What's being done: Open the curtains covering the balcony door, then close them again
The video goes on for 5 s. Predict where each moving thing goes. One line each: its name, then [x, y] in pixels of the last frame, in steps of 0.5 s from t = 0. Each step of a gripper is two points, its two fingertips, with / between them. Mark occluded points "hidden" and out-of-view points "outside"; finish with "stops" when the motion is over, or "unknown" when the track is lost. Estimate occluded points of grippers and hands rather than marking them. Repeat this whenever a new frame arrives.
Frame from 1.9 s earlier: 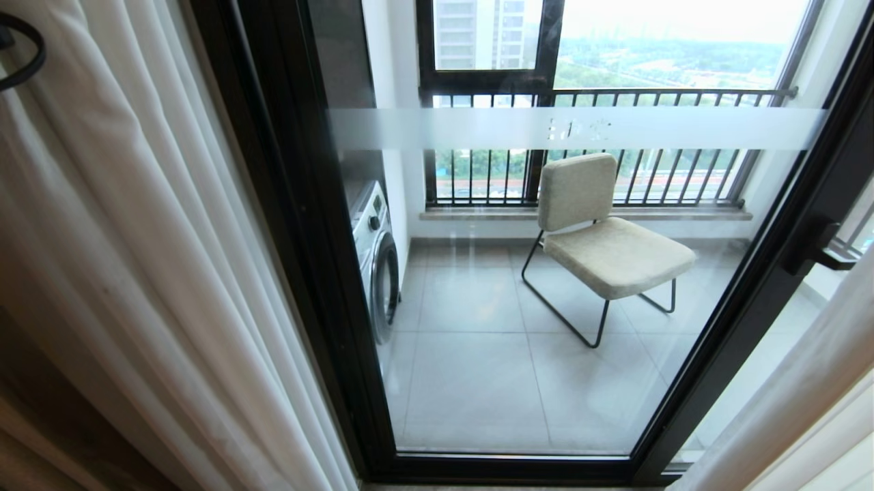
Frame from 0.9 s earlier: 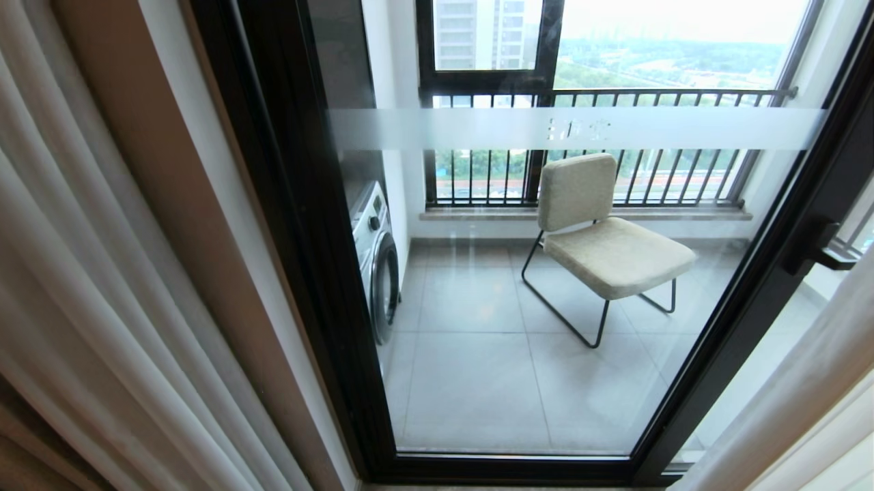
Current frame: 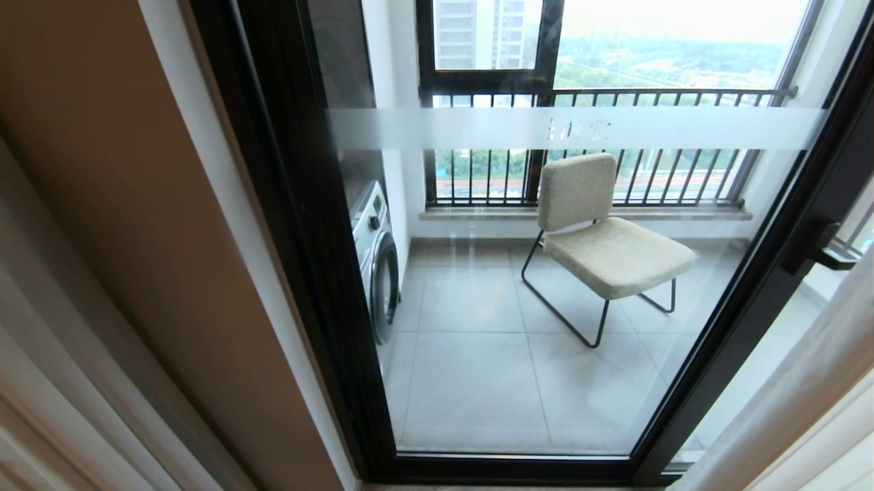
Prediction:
white sheer curtain: [78, 363] [76, 354] [73, 352] [78, 344] [90, 330] stops

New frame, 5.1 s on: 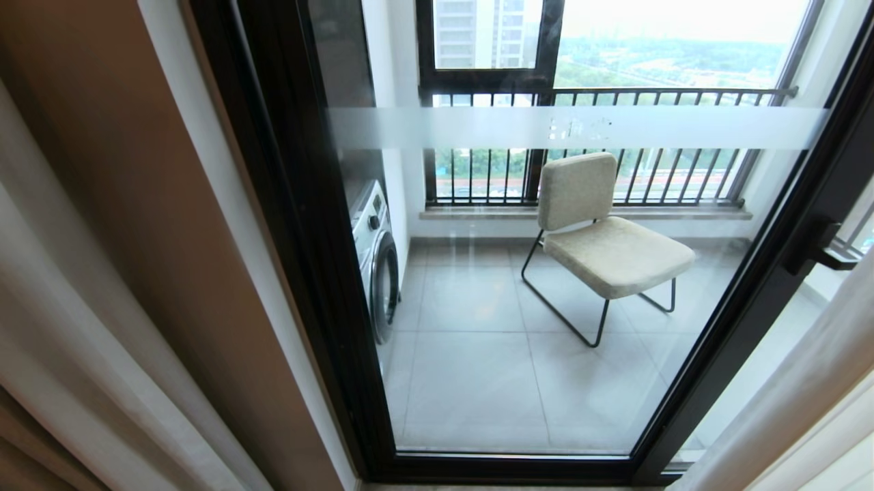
left gripper: outside [117, 188]/[117, 197] [136, 280]/[136, 290] [149, 370]/[149, 380] [148, 451]/[149, 462] [116, 477]/[119, 481] outside outside outside outside outside

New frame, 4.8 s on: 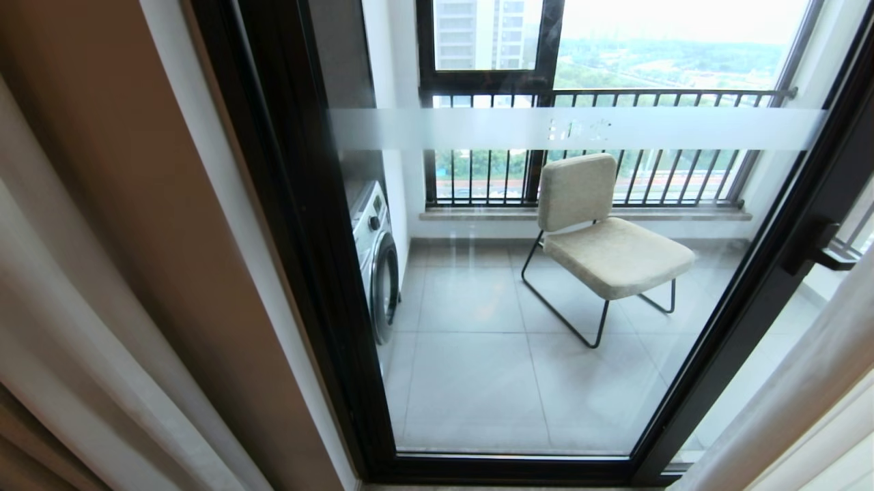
white sheer curtain: [85, 333] [85, 333] [85, 333] [82, 342] [74, 368] [65, 397] [59, 417] [54, 426] [51, 432] [43, 443] [35, 455]
white sheer curtain: [808, 409] [808, 409] [808, 409] [804, 398] [793, 364] [779, 322] [758, 288] [744, 277] [744, 276] [758, 291] [770, 302]

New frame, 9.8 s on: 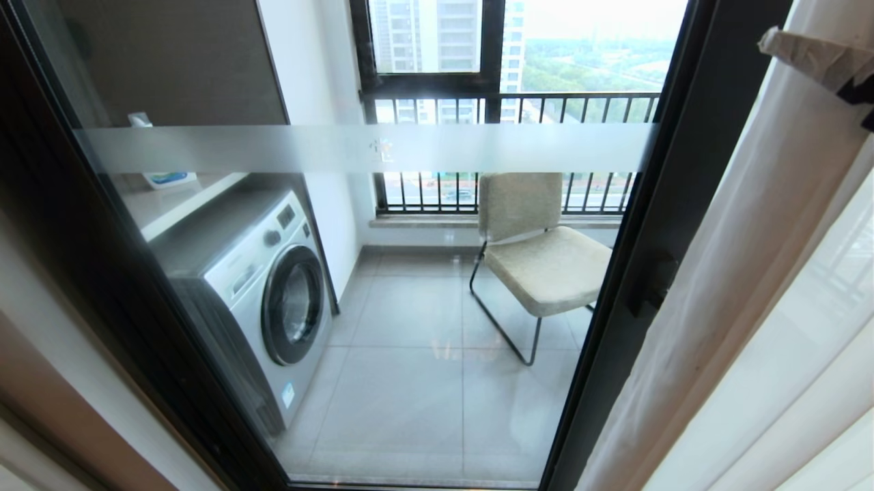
white sheer curtain: [34, 456] [34, 456] [34, 456] [34, 456] [34, 456] [34, 456] [34, 456] [34, 456] [34, 456] [31, 460] [22, 470]
white sheer curtain: [765, 297] [764, 295] [763, 292] [764, 293] [771, 302] [778, 310] [782, 319] [785, 327] [788, 335] [785, 340] [776, 349]

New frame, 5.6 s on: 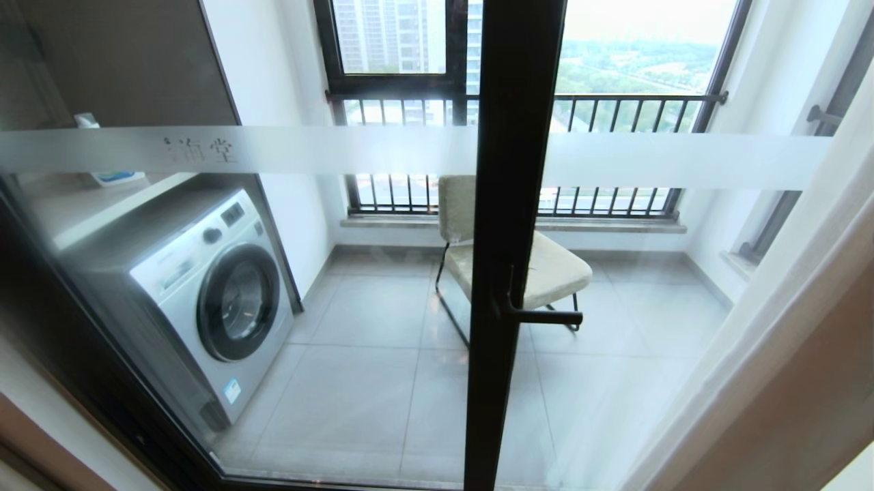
white sheer curtain: [782, 349] [774, 324] [769, 310] [771, 305] [775, 305] [779, 309] [782, 314] [787, 327] [790, 339] [794, 354] [799, 363]

